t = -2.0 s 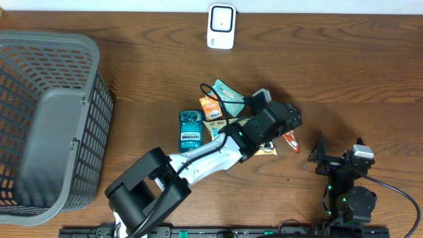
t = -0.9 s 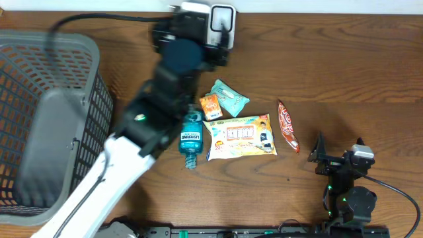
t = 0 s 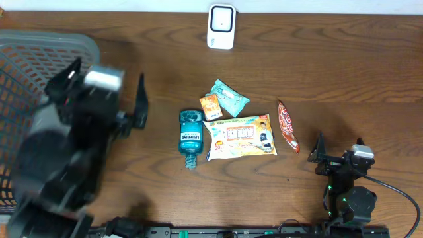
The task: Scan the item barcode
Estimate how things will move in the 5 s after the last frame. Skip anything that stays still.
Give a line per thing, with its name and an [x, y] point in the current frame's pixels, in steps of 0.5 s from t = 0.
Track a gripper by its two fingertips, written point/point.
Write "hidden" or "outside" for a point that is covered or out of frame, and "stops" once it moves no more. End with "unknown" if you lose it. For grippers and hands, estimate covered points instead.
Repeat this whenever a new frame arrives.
robot's left gripper: [87, 57]/[143, 72] [42, 103]/[120, 129] [1, 202]/[97, 227] outside [16, 180]/[92, 183] [61, 136]/[116, 137] [93, 125]/[136, 126] [108, 133]/[144, 132] [109, 137]/[145, 135] stops

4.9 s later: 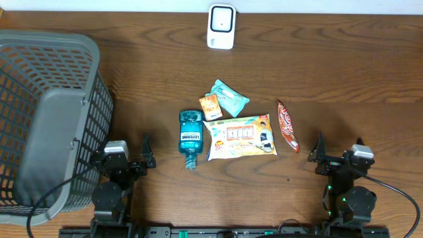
red snack bar: [288, 127] [288, 127] [288, 127] [288, 127] [288, 127] [288, 127] [288, 127] [288, 127] [288, 127] [288, 126] [269, 121]
robot's right gripper: [319, 132]/[355, 138] [316, 132]/[350, 137] [316, 132]/[349, 137] [312, 131]/[330, 137] [286, 146]/[301, 140] [300, 135]/[330, 141] [289, 136]/[318, 143] [276, 142]/[307, 141] [281, 136]/[299, 137] [285, 135]/[289, 135] [270, 126]/[270, 126]

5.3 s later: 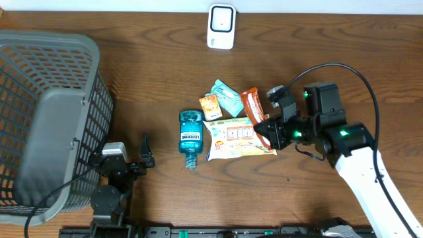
red snack bar: [258, 118] [252, 124] [245, 128] [242, 106] [246, 65] [243, 40] [245, 27] [283, 34] [333, 37] hidden hidden
robot's right gripper: [255, 127]/[255, 127] [248, 133]/[248, 133] [240, 143]/[240, 143] [236, 113]/[236, 113] [252, 66]/[252, 66] [243, 23]/[243, 23] [243, 21]/[243, 21] [303, 10]/[303, 10] [401, 78]/[401, 78] outside [405, 52]/outside

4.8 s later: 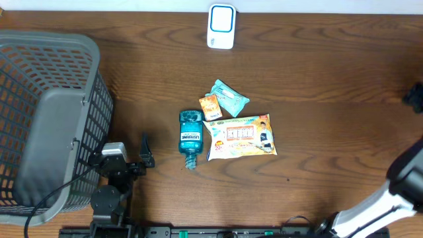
large yellow wipes pack: [241, 137] [241, 137] [241, 137] [241, 137] [241, 132] [234, 132] [244, 128] [244, 128] [244, 125] [248, 124] [252, 123]
robot's right gripper: [421, 95]/outside [296, 78]/[328, 79] [246, 126]/[263, 101] [234, 143]/[247, 116] [244, 132]/[244, 131] [238, 132]/[238, 132] [234, 124]/[262, 118] [222, 123]/[252, 108] [219, 135]/[245, 118] [221, 138]/[246, 122] [226, 131]/[247, 120]

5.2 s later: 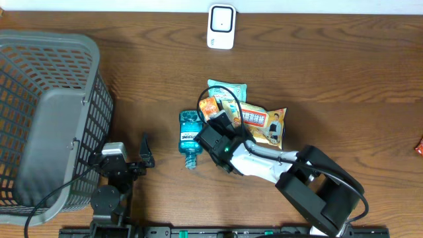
large yellow wipes pack: [253, 122] [231, 133] [209, 143] [214, 147] [219, 151] [220, 150] [222, 149] [226, 147] [226, 150] stops
robot's right gripper: [240, 132]/[242, 131] [213, 124]/[213, 124] [220, 121]/[220, 121] [227, 123]/[237, 118] [207, 155]/[230, 130] [206, 170]/[225, 143] [202, 171]/[222, 147] [210, 168]/[229, 151] [224, 166]/[224, 166] [220, 154]/[239, 135] [229, 157]/[241, 142]

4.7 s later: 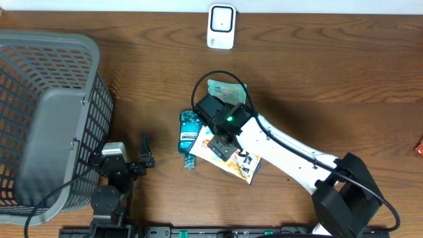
large yellow wipes pack: [225, 152] [230, 144] [252, 108] [278, 118] [279, 125] [275, 130] [272, 134] [278, 132] [274, 124] [272, 121] [275, 122]
robot's right gripper: [221, 149]/[239, 129] [237, 145]/[237, 145] [261, 100]/[261, 100] [271, 99]/[271, 99] [247, 126]/[254, 121] [238, 112]/[270, 114] [253, 134]/[272, 146] [269, 137]/[279, 144] [269, 137]/[278, 135] [253, 119]/[279, 114] [270, 134]/[270, 134]

